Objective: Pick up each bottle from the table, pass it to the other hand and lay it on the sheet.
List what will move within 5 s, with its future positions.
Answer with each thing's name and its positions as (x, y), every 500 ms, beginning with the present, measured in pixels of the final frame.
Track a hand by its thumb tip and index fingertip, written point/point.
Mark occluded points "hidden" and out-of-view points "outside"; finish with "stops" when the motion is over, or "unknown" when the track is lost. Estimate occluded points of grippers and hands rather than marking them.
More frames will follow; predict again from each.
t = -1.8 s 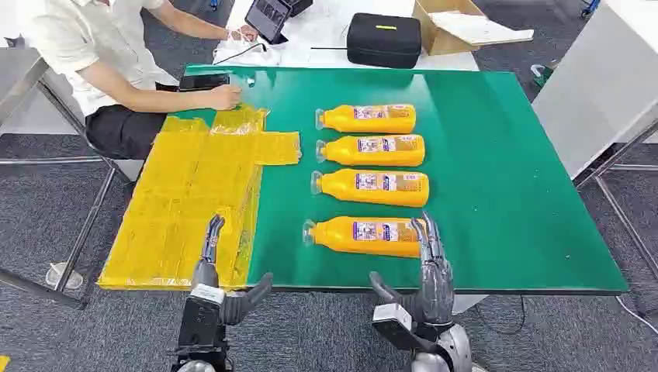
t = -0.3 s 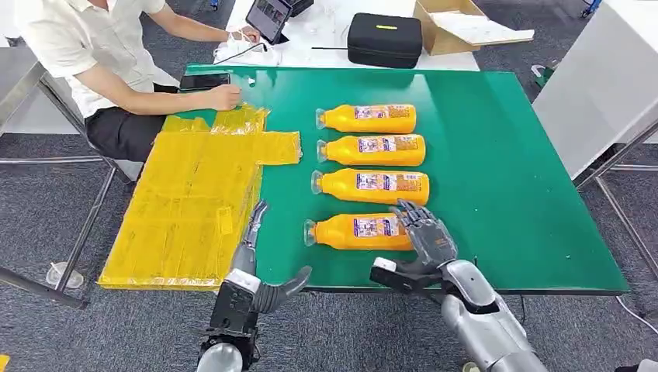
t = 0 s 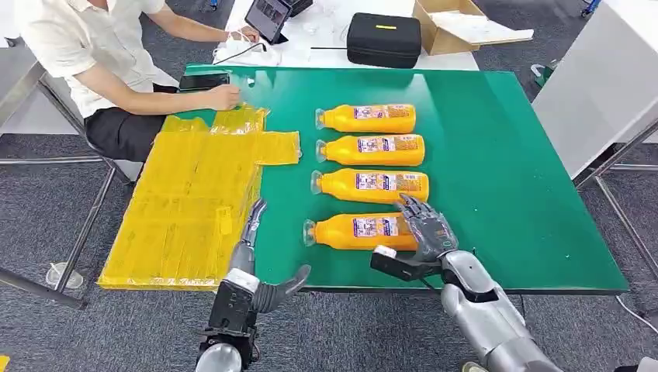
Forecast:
orange detergent bottle: (366, 231) (367, 227) (363, 223) (357, 226) (363, 206) (323, 217) (278, 238) (266, 241) (262, 239) (221, 222) (190, 210)
left robot hand: (307, 267)/(263, 200) (307, 266)/(262, 199) (308, 266)/(265, 197) (308, 265)/(263, 197) (289, 266)/(255, 217) (288, 268)/(261, 227) (296, 266)/(264, 215) (292, 256)/(273, 210) (283, 249)/(272, 213) (249, 237)/(208, 206) (211, 226)/(197, 187)
right robot hand: (382, 256)/(397, 203) (389, 243)/(401, 194) (391, 240)/(397, 201) (389, 246)/(391, 209) (384, 243)/(399, 203) (349, 260)/(361, 213) (313, 277)/(318, 226) (296, 284)/(305, 232) (291, 299)/(300, 236) (357, 269)/(398, 206) (417, 244)/(497, 191)

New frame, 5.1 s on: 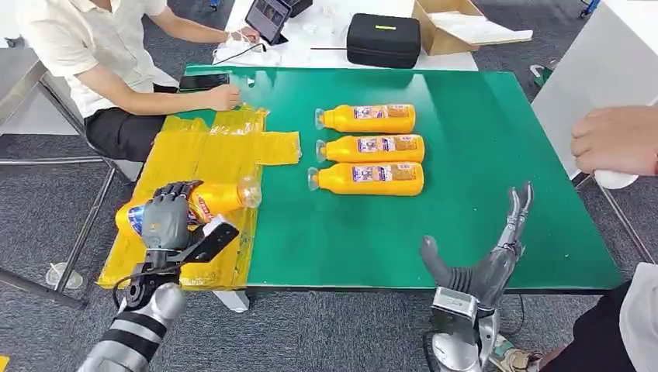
orange detergent bottle: (185, 209) (197, 218) (199, 220) (199, 220) (199, 220) (199, 220) (200, 214) (201, 198) (203, 182) (215, 148) (232, 112)
orange detergent bottle: (368, 179) (368, 179) (368, 179) (368, 179) (370, 182) (373, 185) (376, 191) (379, 201) (383, 212) (380, 218) (370, 217)
left robot hand: (204, 224)/(198, 183) (214, 227)/(216, 186) (218, 235)/(221, 188) (231, 235)/(228, 181) (255, 246)/(242, 191) (281, 261)/(256, 207) (299, 269)/(265, 215) (302, 265)/(267, 212) (306, 261)/(269, 209) (311, 259)/(273, 207) (314, 257)/(278, 206)
right robot hand: (428, 239)/(515, 189) (405, 236)/(484, 192) (393, 237)/(468, 191) (390, 240)/(463, 194) (395, 250)/(448, 201) (401, 262)/(430, 210) (405, 265)/(420, 213) (405, 256)/(422, 208) (405, 246)/(424, 202) (404, 241)/(418, 201) (399, 249)/(404, 209)
human hand on the left: (239, 89)/(240, 100) (238, 90)/(239, 101) (237, 91)/(239, 102) (238, 90)/(239, 100) (269, 119)/(268, 131) (306, 155)/(304, 170) (316, 176)/(312, 192) (282, 172)/(277, 188) (248, 169)/(243, 185) (236, 140)/(231, 152) (229, 75)/(228, 86)
human hand with red bead bracelet: (588, 117)/(574, 130) (578, 129)/(565, 142) (633, 86)/(621, 95) outside outside outside outside outside outside outside outside

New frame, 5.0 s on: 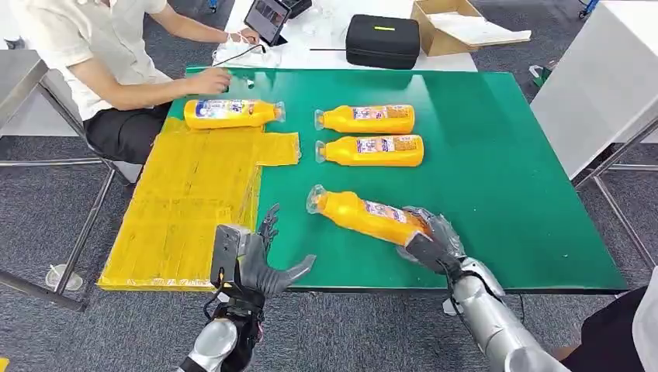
orange detergent bottle: (370, 217) (366, 207) (292, 223) (278, 220) (265, 218) (240, 215) (214, 212) (188, 210) (193, 213) stops
left robot hand: (314, 257)/(278, 206) (315, 258)/(287, 209) (316, 242)/(283, 201) (308, 233)/(285, 188) (294, 224)/(276, 193) (267, 223)/(251, 190) (241, 222)/(226, 188) (214, 221)/(200, 185) (214, 229)/(206, 184) (229, 231)/(221, 177) (253, 236)/(237, 175)
right robot hand: (399, 249)/(404, 209) (383, 248)/(398, 206) (316, 268)/(324, 220) (300, 269)/(311, 220) (293, 286)/(304, 219) (331, 264)/(359, 209) (370, 243)/(413, 199) (408, 222)/(468, 189) (403, 223)/(461, 191) (400, 226)/(458, 195) (394, 230)/(454, 189)
human hand on the left: (229, 75)/(228, 86) (228, 87)/(230, 96) (229, 87)/(231, 96) (229, 87)/(231, 96) (229, 87)/(231, 96) (229, 88)/(231, 96) (229, 88)/(231, 96) (228, 88)/(230, 97) (228, 88)/(230, 97) (221, 77)/(222, 87) (273, 101)/(279, 119)

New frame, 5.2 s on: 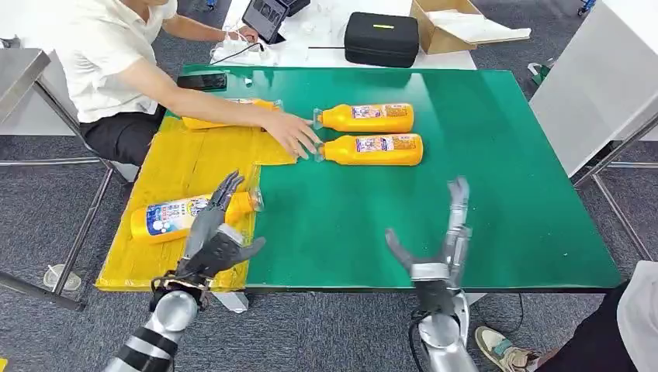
orange detergent bottle: (195, 215) (195, 215) (195, 215) (193, 214) (209, 165) (217, 143) stops
orange detergent bottle: (372, 150) (383, 204) (389, 222) (387, 219) (387, 217) (387, 214) (387, 211) (365, 215) (327, 223) (289, 231) (275, 234)
left robot hand: (263, 240)/(243, 177) (301, 250)/(261, 197) (304, 252)/(262, 201) (304, 251)/(261, 200) (306, 251)/(263, 201) (309, 249)/(267, 200) (310, 247)/(268, 199) (309, 247)/(268, 200) (307, 249)/(270, 203) (305, 250)/(271, 206) (298, 242)/(264, 196)
right robot hand: (390, 231)/(452, 183) (397, 258)/(410, 204) (400, 260)/(409, 207) (405, 243)/(428, 192) (407, 241)/(428, 191) (408, 238)/(425, 197) (410, 236)/(425, 196) (390, 243)/(403, 202) (356, 255)/(366, 211) (323, 266)/(329, 220) (314, 273)/(317, 223)
human hand on the left: (311, 122)/(321, 144) (338, 190)/(334, 207) (321, 204)/(319, 221) (232, 199)/(225, 214) (229, 110)/(227, 123) (228, 80)/(227, 91) stops

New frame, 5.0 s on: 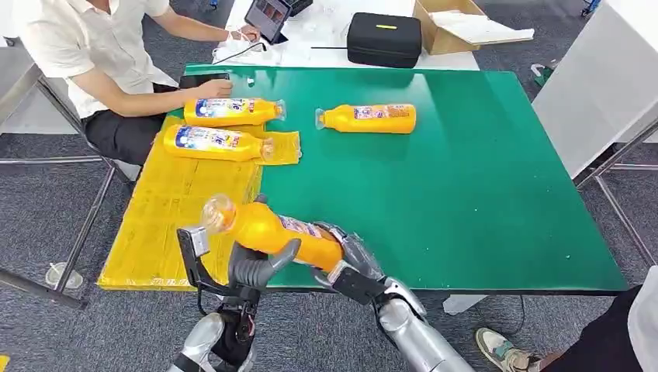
orange detergent bottle: (275, 234) (271, 233) (245, 222) (210, 212) (207, 214) (204, 217) (204, 220) stops
orange detergent bottle: (368, 118) (368, 118) (368, 118) (368, 118) (368, 118) (368, 118) (368, 118) (368, 118) (368, 118) (380, 163) (393, 207)
left robot hand: (298, 242)/(264, 196) (296, 238)/(272, 199) (270, 225)/(253, 196) (238, 214)/(220, 184) (233, 219)/(223, 185) (227, 223)/(226, 186) (231, 228)/(231, 184) (247, 232)/(241, 176) (289, 252)/(265, 188) (312, 266)/(288, 198) (328, 275)/(306, 206)
right robot hand: (314, 273)/(317, 223) (307, 282)/(310, 226) (307, 294)/(316, 230) (319, 288)/(340, 230) (338, 272)/(368, 213) (358, 255)/(396, 197) (366, 249)/(403, 191) (359, 259)/(381, 199) (387, 242)/(414, 188) (397, 235)/(418, 184) (401, 231)/(416, 183)
human hand on the left: (230, 82)/(231, 92) (230, 82)/(231, 92) (230, 82)/(231, 92) (230, 82)/(231, 92) (230, 82)/(231, 92) (230, 82)/(231, 92) (230, 82)/(231, 92) (230, 82)/(231, 92) (313, 105)/(316, 119) (341, 151)/(341, 166) (341, 189)/(338, 205)

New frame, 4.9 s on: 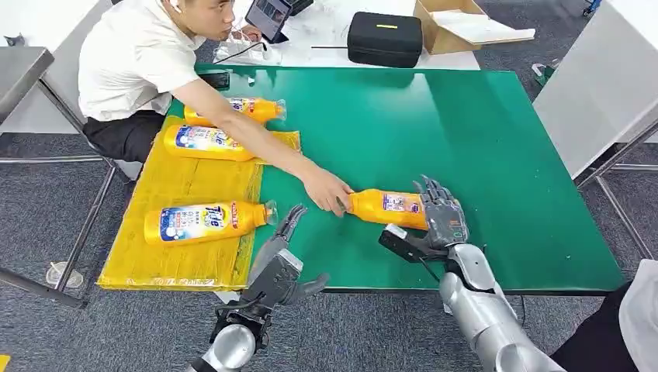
orange detergent bottle: (208, 222) (208, 222) (209, 190) (211, 166) (213, 162) stops
orange detergent bottle: (393, 208) (394, 206) (394, 206) (382, 198) (370, 197) (341, 199) (317, 205) (306, 210) (306, 207) (289, 210) (233, 209)
left robot hand: (327, 276)/(305, 207) (331, 270)/(309, 202) (333, 271)/(313, 204) (333, 271)/(310, 203) (331, 266)/(308, 203) (326, 253)/(301, 210) (322, 237)/(297, 202) (317, 216)/(287, 190) (317, 208)/(285, 187) (298, 207)/(268, 183) (245, 203)/(214, 176)
right robot hand: (401, 232)/(415, 183) (403, 228)/(421, 183) (411, 226)/(428, 182) (401, 226)/(411, 189) (387, 235)/(397, 196) (354, 243)/(369, 201) (336, 249)/(347, 203) (325, 256)/(333, 210) (319, 255)/(334, 210) (338, 250)/(367, 201) (393, 243)/(446, 193)
human hand on the left: (353, 191)/(350, 208) (295, 180)/(294, 194) (231, 180)/(225, 198) (227, 147)/(227, 166) (225, 123)/(222, 143) (214, 72)/(215, 85) (227, 78)/(228, 89) stops

